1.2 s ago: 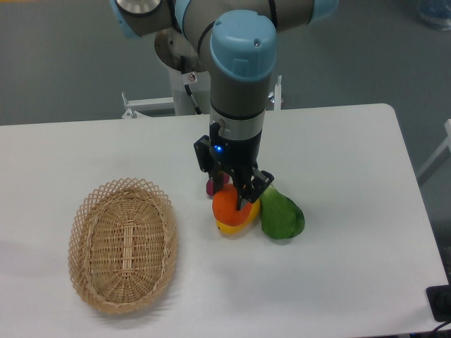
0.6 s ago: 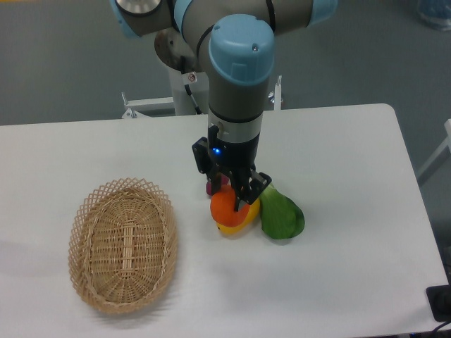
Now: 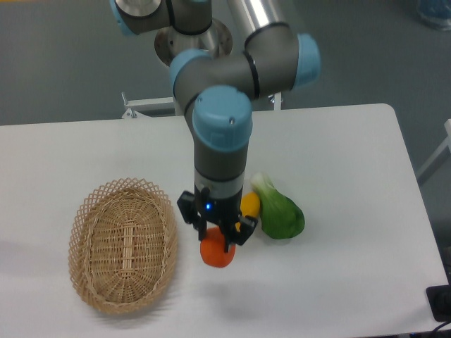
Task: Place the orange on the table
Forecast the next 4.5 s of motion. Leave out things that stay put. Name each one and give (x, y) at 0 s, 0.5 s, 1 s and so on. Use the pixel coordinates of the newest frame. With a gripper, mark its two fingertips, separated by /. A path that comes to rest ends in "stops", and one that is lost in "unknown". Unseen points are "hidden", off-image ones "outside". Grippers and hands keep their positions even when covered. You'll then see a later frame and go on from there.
orange: (217, 249) (216, 259) (214, 261) (211, 256) (211, 255) (211, 255) (211, 261) stops
gripper: (222, 246)/(205, 239) (223, 269)/(207, 263) (220, 259)/(205, 253) (218, 255)/(203, 248) (218, 254)/(201, 246) (219, 254)/(200, 246) (227, 256)/(193, 238) (227, 256)/(192, 238) (230, 257)/(194, 239) (254, 256)/(215, 239)

